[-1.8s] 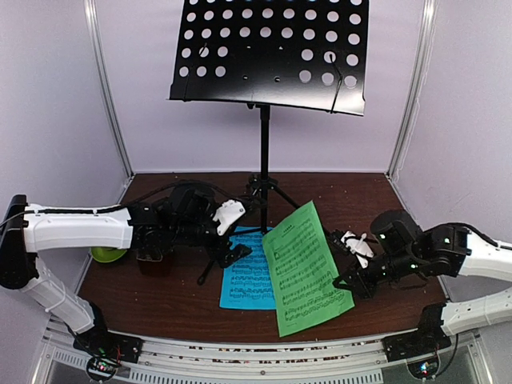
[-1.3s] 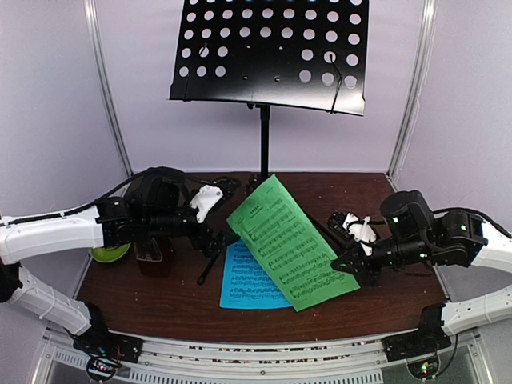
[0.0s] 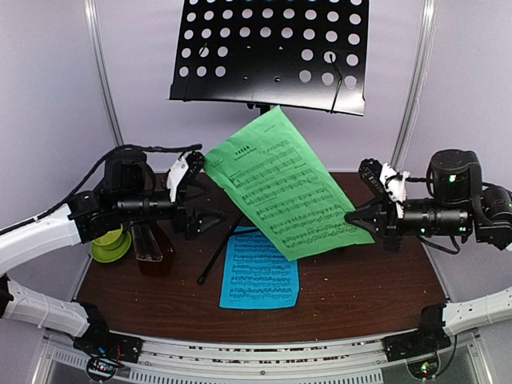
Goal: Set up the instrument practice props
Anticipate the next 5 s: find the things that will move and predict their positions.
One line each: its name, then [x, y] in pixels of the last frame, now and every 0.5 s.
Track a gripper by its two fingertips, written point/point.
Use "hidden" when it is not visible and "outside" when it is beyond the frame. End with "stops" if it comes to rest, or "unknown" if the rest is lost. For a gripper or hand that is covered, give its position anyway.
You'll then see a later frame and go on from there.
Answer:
green sheet music: [284, 186] [268, 140] [256, 114] [259, 122] [259, 111] [259, 86] [260, 61] [261, 35] [266, 31] [268, 27] [267, 26]
robot's left gripper: [211, 191]/[225, 217] [215, 126]/[222, 143] [215, 111]/[215, 111] [214, 123]/[214, 123] [211, 112]/[211, 112] [191, 90]/[200, 99] [166, 49]/[183, 51] [175, 54]/[191, 55] [187, 57]/[200, 59] [196, 59]/[207, 61] [199, 58]/[204, 59]
robot's right gripper: [347, 217]/[347, 216] [338, 167]/[338, 167] [324, 161]/[333, 147] [313, 123]/[326, 110] [307, 93]/[307, 92] [315, 60]/[315, 60] outside/[309, 0] [308, 5]/[308, 5] [309, 11]/[309, 11] [310, 7]/[311, 7] [310, 7]/[310, 7]

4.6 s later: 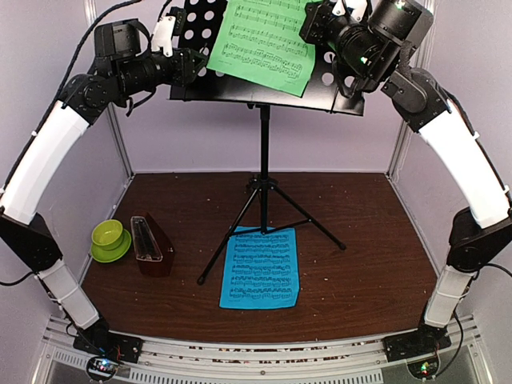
green sheet music: [268, 26] [266, 26] [263, 26] [251, 30] [235, 33] [224, 37] [219, 38] [216, 38] [212, 41] [210, 47] [209, 49]
robot's left gripper: [195, 59]/[207, 60] [200, 59]/[203, 59] [199, 57]/[200, 57] [204, 56]/[205, 56] [207, 56]/[207, 56] [207, 56]/[207, 57] [207, 57]/[208, 57] [207, 57]/[207, 57] [207, 58]/[208, 58] [200, 54]/[212, 58] [195, 47]/[211, 53]
robot's right gripper: [310, 7]/[310, 7] [310, 7]/[310, 7] [309, 7]/[310, 7] [286, 10]/[287, 10] [267, 14]/[267, 14] [250, 23]/[251, 23] [249, 22]/[250, 22] [249, 18]/[250, 18] [243, 22]/[259, 14] [245, 19]/[278, 7] [252, 22]/[290, 9]

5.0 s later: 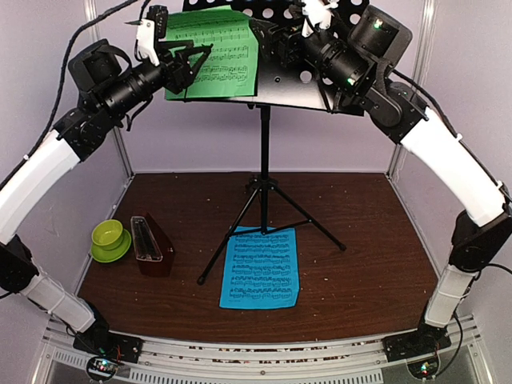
green sheet music: [209, 50] [212, 38] stops
robot's left gripper: [194, 44]/[210, 49] outside [211, 9]/[229, 12] outside [146, 112]/[171, 118] [158, 197]/[178, 207] [191, 246]/[203, 266] [244, 272]/[248, 295] [284, 288]/[289, 310] [294, 291]/[298, 305] [291, 296]/[291, 296]
robot's right gripper: [252, 23]/[291, 9] [258, 35]/[299, 21] [261, 37]/[303, 23] [266, 35]/[308, 23] [313, 98]/[344, 87] [317, 219]/[344, 208] [310, 268]/[335, 262] [301, 294]/[323, 290] [320, 279]/[341, 280] stops

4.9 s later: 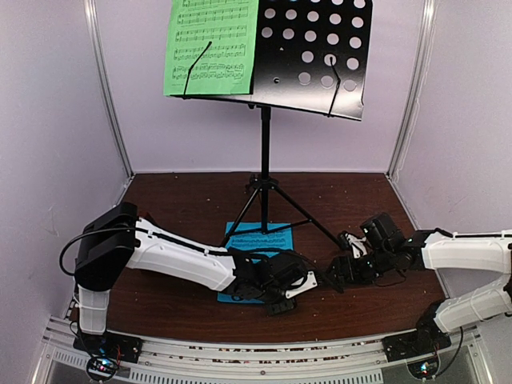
blue sheet music: [257, 263] [262, 261] [268, 263] [276, 267] [282, 270] [293, 274] [299, 270] [294, 253] [291, 222] [292, 187] [287, 158]
robot's left gripper: [290, 297]/[290, 297] [289, 284]/[289, 284] [300, 284]/[300, 284] [301, 288]/[301, 288] [307, 292]/[308, 294] [247, 252]/[256, 268] [237, 237]/[250, 256] [225, 224]/[238, 247] [216, 217]/[229, 242] [211, 217]/[223, 243] [203, 209]/[212, 239]
robot's right gripper: [322, 279]/[342, 280] [320, 280]/[339, 281] [305, 264]/[322, 276] [315, 271]/[329, 285] [312, 266]/[317, 272] [325, 273]/[326, 273] [321, 274]/[321, 274] [326, 259]/[326, 259] [324, 236]/[324, 236] [329, 208]/[329, 207] [333, 178]/[333, 178]

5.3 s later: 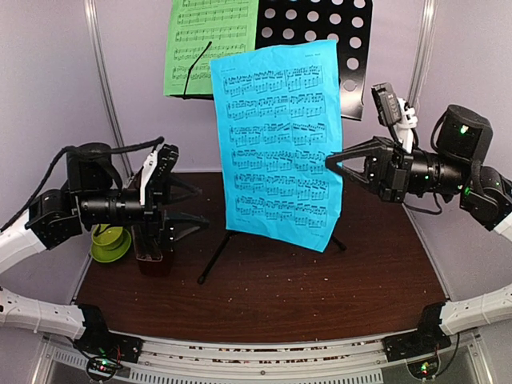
blue sheet music: [279, 143] [268, 112] [258, 80] [234, 88] [227, 79] [236, 52] [240, 27] [243, 22] [249, 22] stops
robot's left gripper: [202, 192]/[208, 224] [190, 137]/[197, 157] [189, 105]/[193, 104] [184, 78]/[180, 78] [184, 71]/[183, 71] [189, 35]/[189, 35] [201, 13]/[201, 13] [213, 2]/[213, 2] [218, 7]/[218, 7] [220, 8]/[220, 8] [219, 13]/[219, 12]
robot's right gripper: [326, 161]/[326, 161] [314, 110]/[314, 110] [311, 89]/[311, 89] [287, 97]/[287, 97] [277, 93]/[277, 93] [295, 75]/[298, 76] [311, 53]/[327, 61] [340, 55]/[358, 66] [348, 69]/[364, 81] [333, 65]/[346, 78] [330, 73]/[332, 75]

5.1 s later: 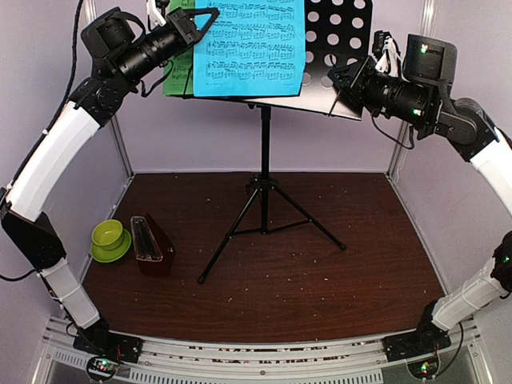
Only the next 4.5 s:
blue sheet music: [250, 24] [248, 22] [250, 22] [251, 21] [267, 25] [291, 32] [305, 39] [304, 42] [304, 41] [309, 43]
robot's left gripper: [218, 13]/[218, 13] [216, 12]/[216, 12] [218, 13]/[218, 13] [218, 13]/[218, 13] [237, 1]/[237, 1] [267, 16]/[267, 16] [271, 17]/[276, 16] [267, 25]/[276, 25] [263, 26]/[264, 26] [268, 28]/[268, 28]
robot's right gripper: [331, 74]/[332, 75] [332, 74]/[333, 75] [326, 74]/[327, 75] [324, 79]/[325, 79] [320, 74]/[321, 75] stops

